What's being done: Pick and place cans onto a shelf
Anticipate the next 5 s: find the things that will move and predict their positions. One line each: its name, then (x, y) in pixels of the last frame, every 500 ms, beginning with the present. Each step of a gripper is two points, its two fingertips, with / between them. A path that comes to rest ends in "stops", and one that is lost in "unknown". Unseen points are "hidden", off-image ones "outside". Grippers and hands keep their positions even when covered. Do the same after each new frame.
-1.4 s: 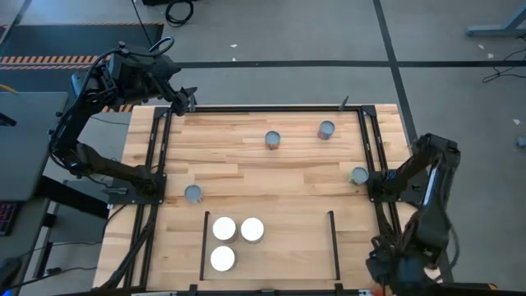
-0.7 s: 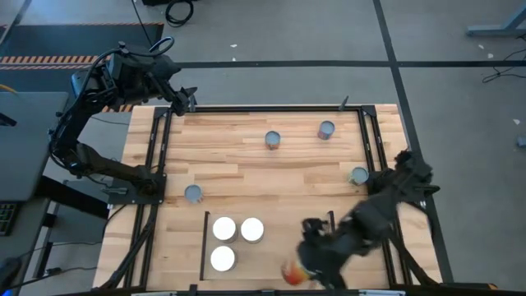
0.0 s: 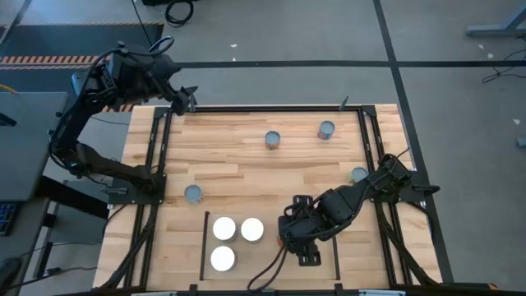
can with red and yellow label: (288, 240) (291, 238) (294, 236) (298, 234) (289, 240) (280, 246) (271, 252) (265, 254) (258, 255) (253, 256) (251, 256)
robot's left gripper: (182, 70)/(198, 88) (184, 65)/(201, 81) (189, 62)/(205, 76) (205, 93)/(215, 108) (207, 135)/(208, 157) (205, 160)/(203, 186) (215, 184)/(213, 214) (238, 220)/(238, 250) (246, 223)/(249, 252) (252, 220)/(256, 250) (252, 219)/(256, 248)
robot's right gripper: (296, 247)/(294, 226) (298, 248)/(294, 224) (303, 239)/(299, 214) (314, 222)/(313, 199) (304, 233)/(305, 210) (291, 230)/(294, 207) (282, 239)/(285, 216) (284, 252)/(286, 228) (275, 252)/(277, 229) (266, 252)/(269, 228) (263, 252)/(266, 228)

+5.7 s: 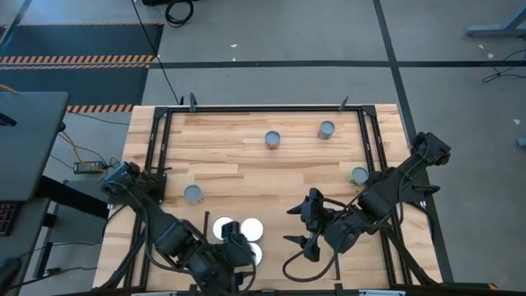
robot's left gripper: (254, 255)/(254, 273) (253, 257)/(253, 257) (251, 265)/(251, 265) (252, 263)/(252, 263) (253, 258)/(253, 258) (252, 262)/(252, 262) (253, 261)/(253, 261) (249, 246)/(249, 246) (235, 209)/(235, 209) (220, 160)/(220, 161) (206, 139)/(206, 139)
robot's right gripper: (284, 236)/(287, 213) (286, 239)/(289, 215) (287, 239)/(290, 215) (288, 240)/(291, 217) (288, 241)/(291, 217) (288, 240)/(291, 217) (288, 240)/(291, 217) (284, 223)/(288, 201) (262, 161)/(270, 141) (263, 143)/(274, 129) (266, 141)/(277, 129)

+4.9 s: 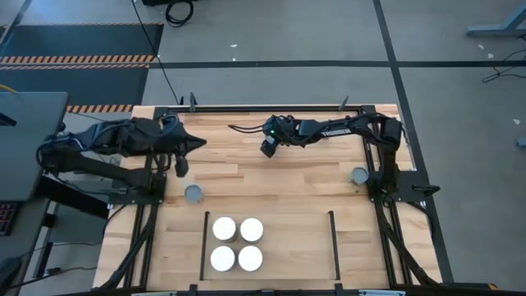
can with orange label: (272, 141) (273, 153) (273, 165) (281, 197) (290, 230) (284, 225) (283, 230) stops
robot's left gripper: (207, 142)/(207, 143) (207, 132)/(207, 132) (209, 132)/(210, 132) (212, 125)/(212, 125) (206, 129)/(206, 129) (206, 130)/(206, 130) (206, 129)/(206, 129) (206, 129)/(206, 129) (206, 130)/(206, 131) (199, 153)/(199, 153) (201, 161)/(201, 161)
robot's right gripper: (265, 141)/(276, 129) (267, 147)/(277, 137) (263, 148)/(271, 138) (280, 210)/(281, 192) (293, 246)/(286, 228) (287, 236)/(276, 220) (285, 240)/(272, 222) (285, 246)/(272, 227) (284, 241)/(273, 219) (310, 179)/(315, 158) (344, 170)/(359, 161)

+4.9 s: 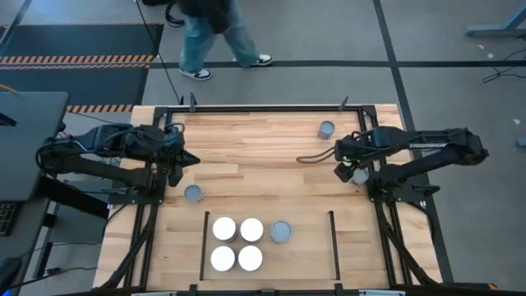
can with green label: (358, 177) (358, 178) (358, 178) (354, 178) (326, 152) (318, 158) (310, 164) (312, 192) (314, 230) (294, 248) (290, 251)
robot's right gripper: (342, 171)/(355, 160) (348, 173)/(362, 164) (353, 184)/(364, 173) (350, 184)/(360, 176) (317, 156)/(332, 155) (307, 121)/(322, 129) (300, 146)/(316, 151) (301, 205)/(319, 210) (308, 231)/(328, 237) (281, 260)/(301, 265) (281, 254)/(300, 260)

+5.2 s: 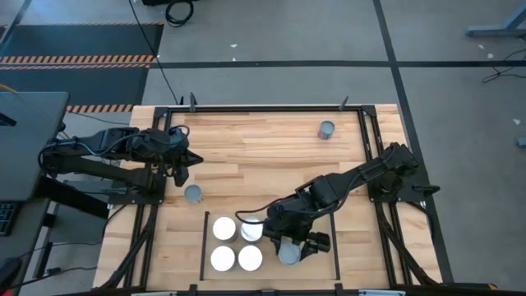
can with green label: (288, 252) (283, 258) (277, 258) (276, 258) (276, 258) (276, 258) (279, 258) stops
robot's right gripper: (278, 255)/(298, 261) (274, 260)/(296, 265) (275, 257)/(299, 262) (284, 236)/(292, 226) (280, 242)/(280, 227) (278, 249)/(279, 227) (280, 256)/(277, 236) (277, 255)/(274, 236) (278, 256)/(274, 237) (281, 254)/(278, 235) (284, 254)/(280, 235)

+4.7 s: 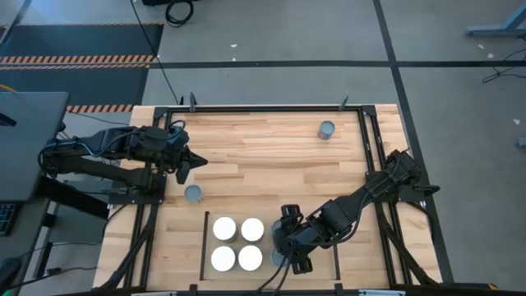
robot's left gripper: (208, 162)/(208, 162) (208, 162)/(208, 162) (208, 162)/(208, 162) (208, 162)/(208, 162) (211, 160)/(211, 160) (211, 160)/(211, 160) (211, 160)/(211, 160) (211, 161)/(211, 161) (211, 149)/(211, 149) (212, 131)/(212, 131) (216, 132)/(216, 132)
robot's right gripper: (283, 254)/(279, 235) (285, 254)/(281, 235) (293, 253)/(288, 234) (290, 251)/(285, 232) (290, 255)/(285, 236) (286, 253)/(281, 234) (283, 248)/(278, 228) (297, 164)/(301, 147) (317, 134)/(335, 129) (317, 125)/(335, 125) (318, 126)/(333, 127)

